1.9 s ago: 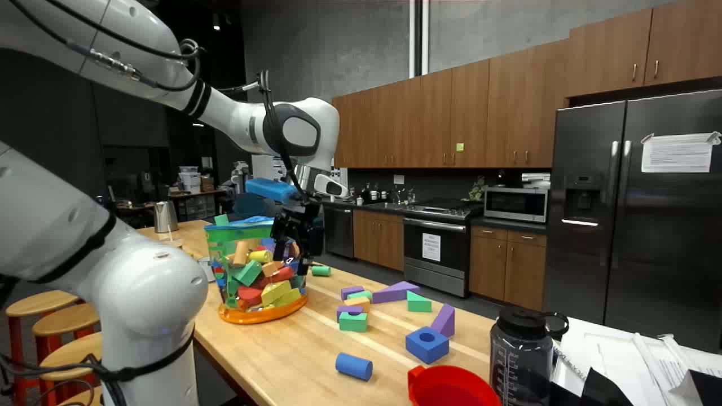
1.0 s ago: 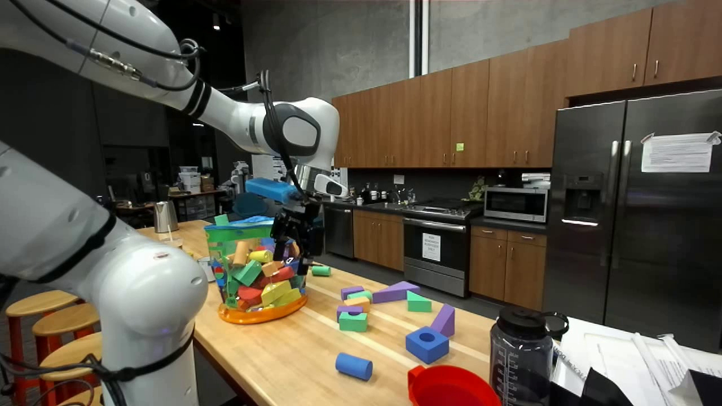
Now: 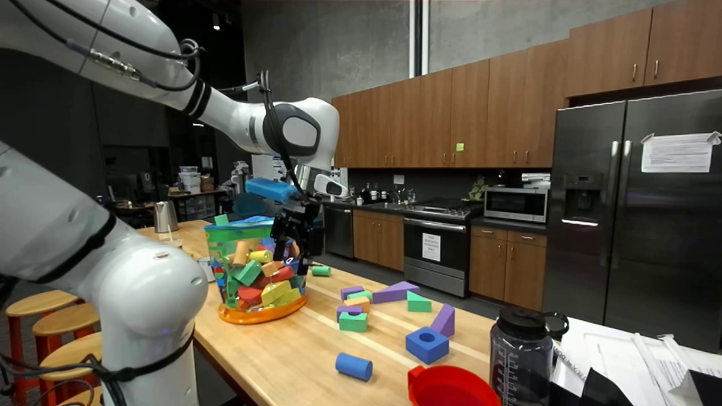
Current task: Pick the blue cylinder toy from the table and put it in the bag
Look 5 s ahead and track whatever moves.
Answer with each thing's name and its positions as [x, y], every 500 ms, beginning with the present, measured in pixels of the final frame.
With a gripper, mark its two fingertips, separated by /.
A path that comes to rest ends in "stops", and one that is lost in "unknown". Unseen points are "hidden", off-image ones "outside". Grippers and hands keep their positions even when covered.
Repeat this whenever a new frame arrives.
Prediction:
gripper: [301, 276]/[279, 262] [301, 276]/[279, 262] [301, 276]/[279, 262] [306, 271]/[285, 257] [335, 277]/[314, 264] [362, 296]/[339, 286] [371, 312]/[348, 303] [373, 326]/[350, 315] [371, 327]/[349, 316] [351, 336]/[340, 314] [351, 337]/[340, 316]

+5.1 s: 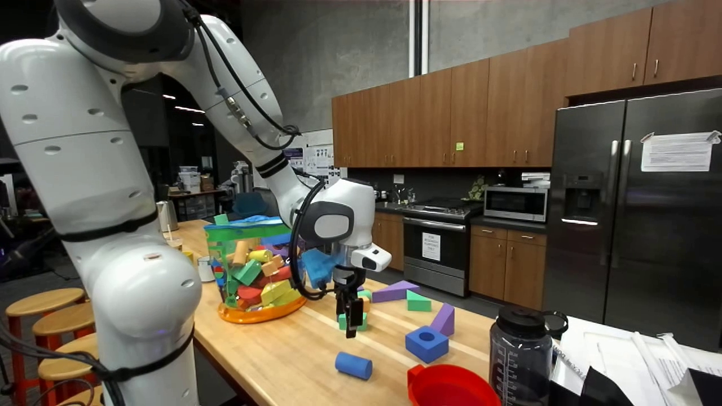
gripper: [351, 337]/[340, 316] [346, 342]/[342, 317] [351, 345]/[351, 319] [357, 356]/[357, 329] [362, 369]/[361, 342] [347, 374]/[343, 348] [351, 372]/[345, 346] [353, 374]/[347, 349] [354, 379]/[347, 356] [356, 374]/[351, 359] [356, 372]/[350, 361]

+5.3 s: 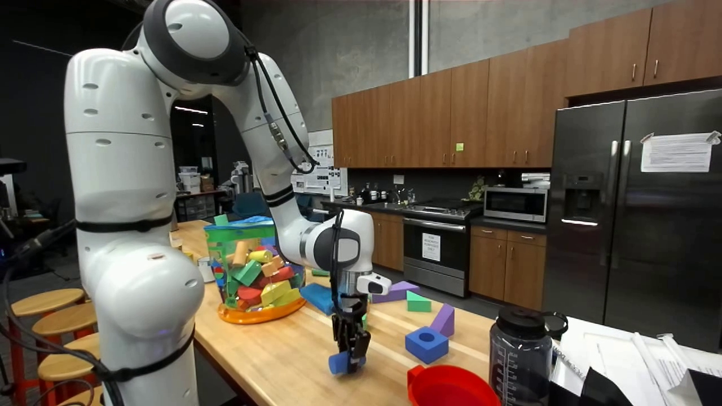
blue cylinder toy: [345, 362] [331, 314] [310, 275] [284, 251] [243, 231] [225, 218] [228, 206] [227, 202] [227, 207] hidden hidden
gripper: [352, 372]/[344, 364] [339, 323]/[330, 317] [320, 282]/[310, 277] [294, 258]/[284, 254] [250, 235]/[239, 233] [234, 223]/[223, 221] [241, 210]/[230, 205] [229, 199]/[218, 194] [221, 206]/[210, 200] [233, 200]/[222, 194] [249, 188]/[239, 183]

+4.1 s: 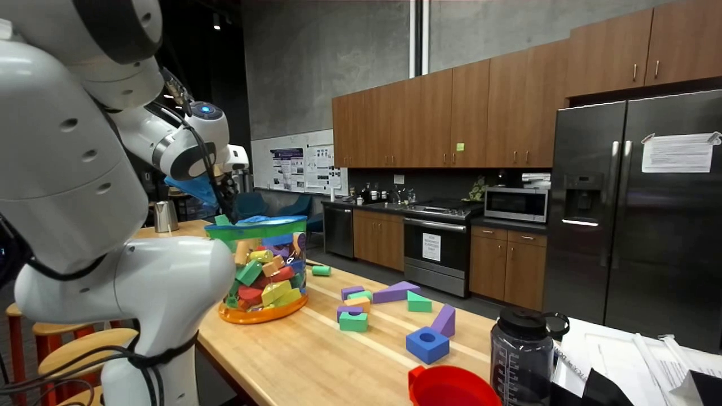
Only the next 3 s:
gripper: [223, 206]/[212, 200] [237, 196]/[227, 191] [252, 188]/[242, 182] [263, 189]/[246, 179] [300, 192]/[280, 181] [351, 206]/[332, 196] [368, 253]/[350, 245]

